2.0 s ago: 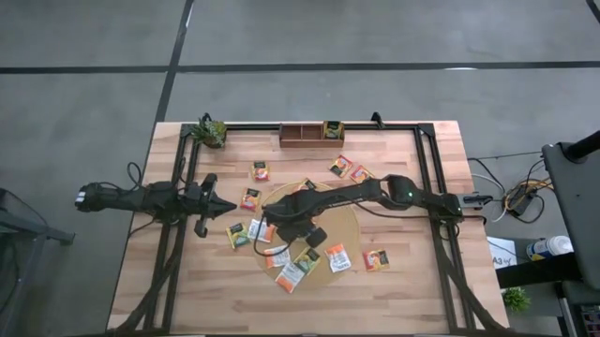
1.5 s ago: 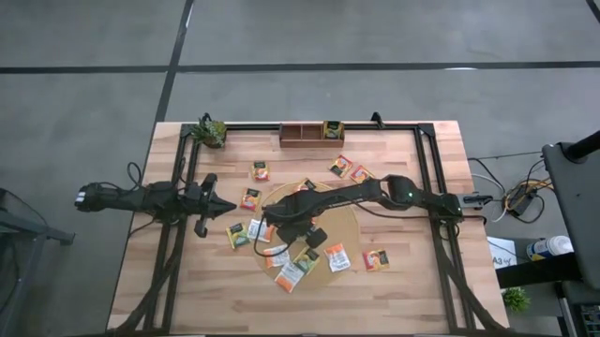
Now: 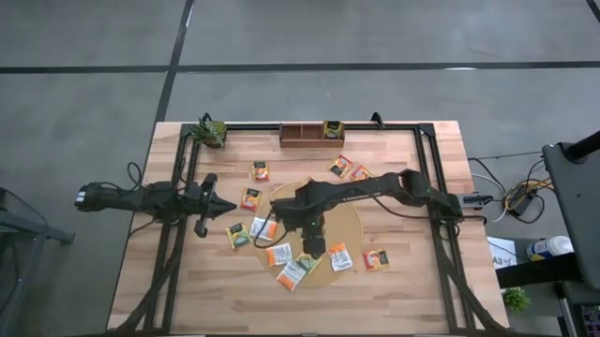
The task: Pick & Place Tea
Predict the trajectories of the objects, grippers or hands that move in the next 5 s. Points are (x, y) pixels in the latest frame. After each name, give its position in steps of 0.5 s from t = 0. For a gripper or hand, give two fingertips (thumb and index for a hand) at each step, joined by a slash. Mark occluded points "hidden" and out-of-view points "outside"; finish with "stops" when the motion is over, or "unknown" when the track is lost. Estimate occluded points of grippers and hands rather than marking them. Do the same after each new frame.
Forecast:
robot's right gripper: (312, 235)/(312, 232) (313, 244)/(314, 231) (321, 243)/(323, 227) (314, 242)/(317, 226) (313, 245)/(315, 228) (316, 242)/(318, 226) (317, 241)/(319, 224) (319, 240)/(320, 226) (318, 233)/(318, 232) (314, 208)/(315, 207) (320, 170)/(320, 169)

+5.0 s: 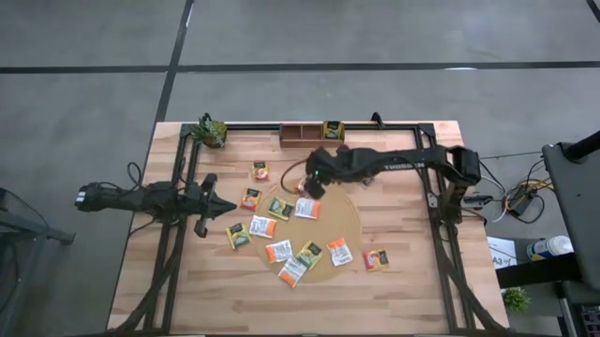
robot's right gripper: (320, 170)/(320, 169) (332, 143)/(333, 142) (334, 134)/(335, 134) (329, 131)/(330, 131) (330, 133)/(331, 133) (331, 136)/(332, 136) (333, 134)/(334, 134) (333, 130)/(334, 130) (331, 132)/(337, 132) stops

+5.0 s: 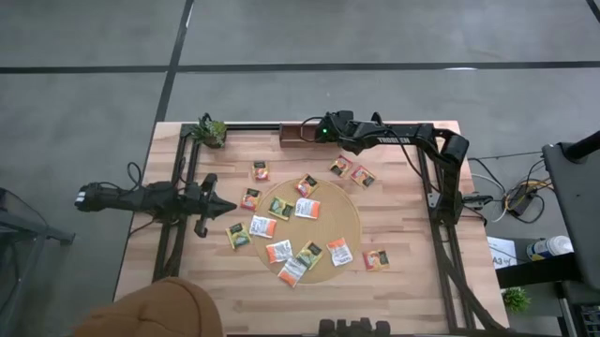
robot's right gripper: (333, 130)/(341, 130) (329, 130)/(338, 130) (328, 131)/(340, 130) (321, 129)/(332, 126) (303, 158)/(310, 149) (297, 187)/(300, 176) (294, 228)/(299, 217) (301, 254)/(306, 242) (310, 255)/(316, 243) stops

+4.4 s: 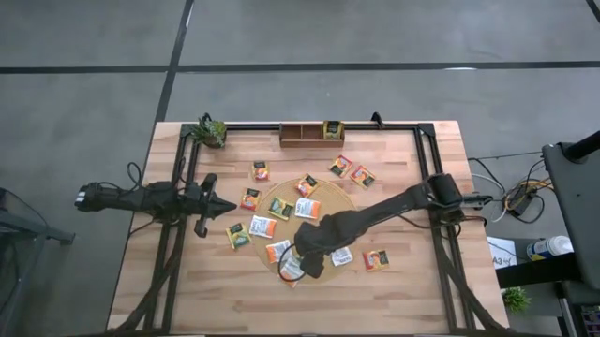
robot's right gripper: (310, 257)/(315, 246) (313, 258)/(318, 246) (314, 254)/(320, 243) (316, 253)/(324, 243) (317, 251)/(325, 241) (318, 250)/(329, 243) (317, 250)/(328, 244) (315, 251)/(326, 245) (317, 251)/(322, 248) (319, 250)/(319, 250) (317, 245)/(317, 245)

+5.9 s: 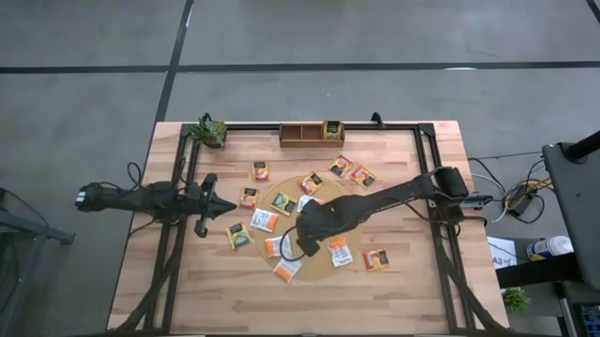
hand on the right: outside outside outside outside outside (382, 333)/(384, 321) (381, 332)/(383, 320) (381, 331)/(382, 317) (380, 327)/(384, 313) (378, 318)/(386, 308) (378, 316)/(385, 307)
robot's right gripper: (315, 228)/(315, 228) (321, 206)/(321, 206) (325, 178)/(325, 178) (330, 151)/(330, 151) (335, 130)/(335, 130) (338, 125)/(338, 125) (338, 125)/(338, 125) (336, 128)/(336, 128) (338, 125)/(338, 125) (339, 130)/(340, 126) (338, 129)/(341, 119)

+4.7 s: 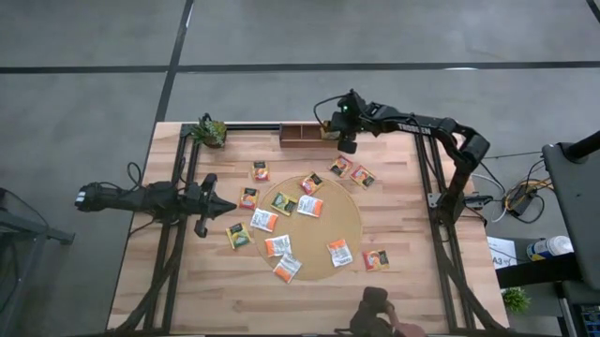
hand on the right: (379, 316)/(388, 304) (377, 316)/(383, 309) (375, 328)/(377, 316) (372, 326)/(375, 315) (375, 327)/(378, 315) (376, 327)/(379, 315) (376, 327)/(379, 315) outside outside outside outside
robot's right gripper: (339, 130)/(341, 123) (335, 128)/(337, 119) (331, 124)/(331, 123) (330, 127)/(330, 127) (335, 130)/(335, 130) (334, 125)/(334, 125) (333, 122)/(333, 122) (319, 136)/(319, 136) (308, 164)/(308, 163) (303, 184)/(306, 175) (293, 195)/(298, 184)

